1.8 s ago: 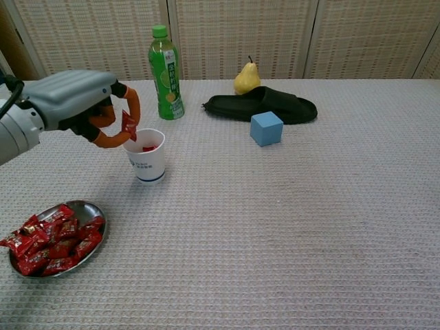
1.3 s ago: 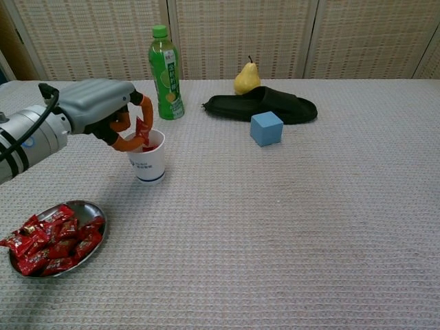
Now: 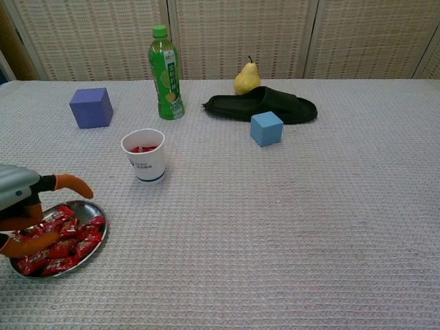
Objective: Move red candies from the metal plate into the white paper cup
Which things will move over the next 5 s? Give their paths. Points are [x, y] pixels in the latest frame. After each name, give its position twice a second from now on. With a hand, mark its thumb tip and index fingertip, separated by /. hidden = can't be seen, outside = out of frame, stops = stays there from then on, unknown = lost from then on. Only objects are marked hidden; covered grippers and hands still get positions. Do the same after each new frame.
red wrapped candy: [16, 243] [16, 243] [17, 243] [17, 244] [15, 243] [25, 216] [64, 154] [123, 127] [144, 137] [147, 148] [147, 148]
robot hand with orange fingertips: [58, 236]/[91, 197] [5, 254]/[40, 219] [3, 255]/[32, 229] [10, 255]/[31, 234] [13, 253]/[28, 236] [23, 226]/[36, 213] [63, 163]/[74, 152] [124, 133]/[132, 124] [145, 139]/[154, 127] [123, 161]/[147, 130] [85, 209]/[116, 173]

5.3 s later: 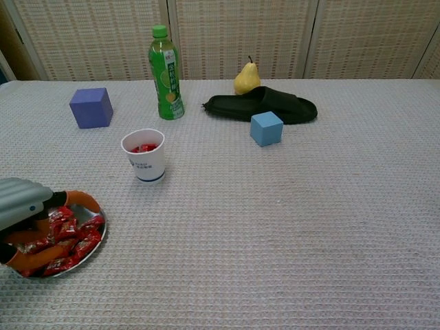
round metal plate: [58, 239] [58, 240] [54, 238] [44, 242] [24, 255] stops
red wrapped candy: [91, 226] [87, 219] [82, 219] [75, 223] [63, 230] [64, 228] [56, 234] [44, 234] [39, 233] [47, 208] [85, 150]
red wrapped candy: [62, 248] [63, 241] [58, 237] [50, 241] [33, 252] [33, 252] [32, 252] [30, 250] stops
red wrapped candy: [51, 232] hidden hidden hidden [19, 239] [19, 239] [15, 241] [10, 242] [10, 243] stops
red wrapped candy: [35, 245] [35, 245] [32, 245] [22, 247] [3, 253] [3, 253] [2, 254] [1, 258] stops
robot hand with orange fingertips: [63, 249]/[98, 211] [72, 246]/[105, 212] [69, 239]/[102, 214] [63, 243]/[94, 221] [50, 248]/[75, 228] [35, 247]/[64, 218] [41, 246]/[64, 225] [38, 243]/[56, 230] [36, 241]/[50, 229] [48, 214]/[58, 203] [89, 156]/[96, 146]

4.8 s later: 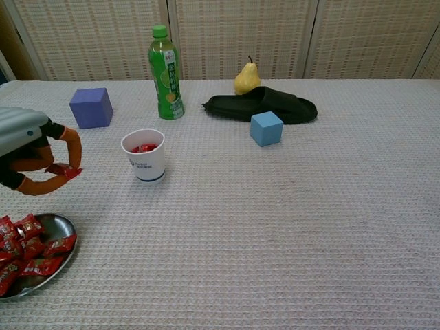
red wrapped candy: [64, 171] [110, 143] [145, 138] [152, 143] stops
robot hand with orange fingertips: [68, 177]/[75, 167] [113, 148]/[119, 140] [144, 140]/[153, 128] [110, 163]/[132, 136] [58, 207]/[86, 173] [27, 242]/[58, 210] [7, 258]/[38, 227] [18, 260]/[45, 236] [25, 256]/[48, 239] [28, 253]/[48, 242] [24, 255]/[43, 247]

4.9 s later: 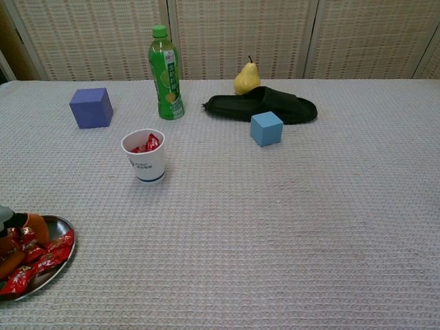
red wrapped candy: [33, 252] [30, 259] [27, 258] [28, 246] [64, 202] [119, 140] [144, 135] [144, 143] [139, 148] stops
red wrapped candy: [11, 247] [7, 254] stops
robot hand with orange fingertips: [24, 254]/[44, 245] [26, 260]/[38, 252] [24, 260]/[32, 251] [24, 251]/[31, 240] [59, 206]/[65, 195] [115, 143]/[120, 133] [144, 138]/[147, 128] [144, 140]/[156, 123] [116, 177]/[143, 145] [51, 248]/[89, 214] [6, 270]/[44, 239]

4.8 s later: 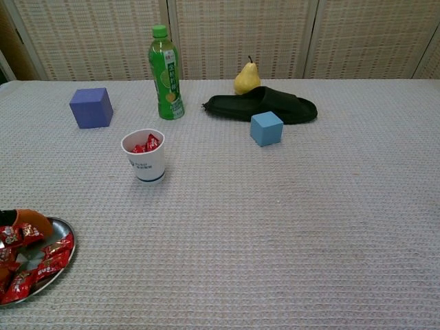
red wrapped candy: [7, 258] [10, 254] [11, 251] [6, 250] [4, 247] [16, 218] [64, 167] [119, 157] [144, 190] stops
red wrapped candy: [2, 280] [3, 275] [4, 271] [6, 270] [9, 268] [26, 236] [72, 185] [86, 171] [53, 199] stops
robot hand with orange fingertips: [8, 271]/[49, 237] [3, 269]/[35, 243] [0, 268]/[25, 249] [0, 264]/[14, 253] [3, 260]/[11, 252] [21, 229]/[26, 221] [68, 174]/[72, 166] [117, 127]/[120, 121] [115, 135]/[122, 128] [76, 182]/[90, 170] [56, 203]/[73, 188]

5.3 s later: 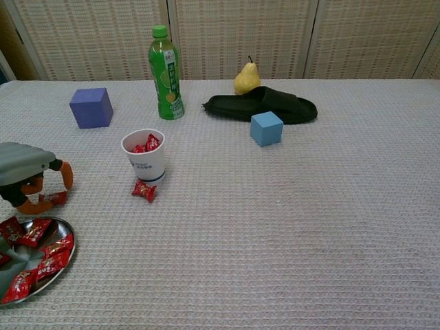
red wrapped candy: [144, 190] [144, 190] [144, 190] [144, 190] [144, 190] [144, 190] [144, 190] [144, 190] [144, 190] [138, 195] [123, 182]
red wrapped candy: [52, 200] [49, 200] [68, 156] [130, 117] [143, 139] [137, 140] stops
robot hand with orange fingertips: [52, 204]/[69, 188] [45, 207]/[52, 197] [66, 164]/[72, 152] [129, 124]/[133, 112] [140, 143]/[150, 127] [132, 158]/[157, 126] [122, 194]/[154, 168] [127, 205]/[158, 183] [133, 201]/[155, 184] [132, 199]/[142, 190] [120, 185]/[126, 176]

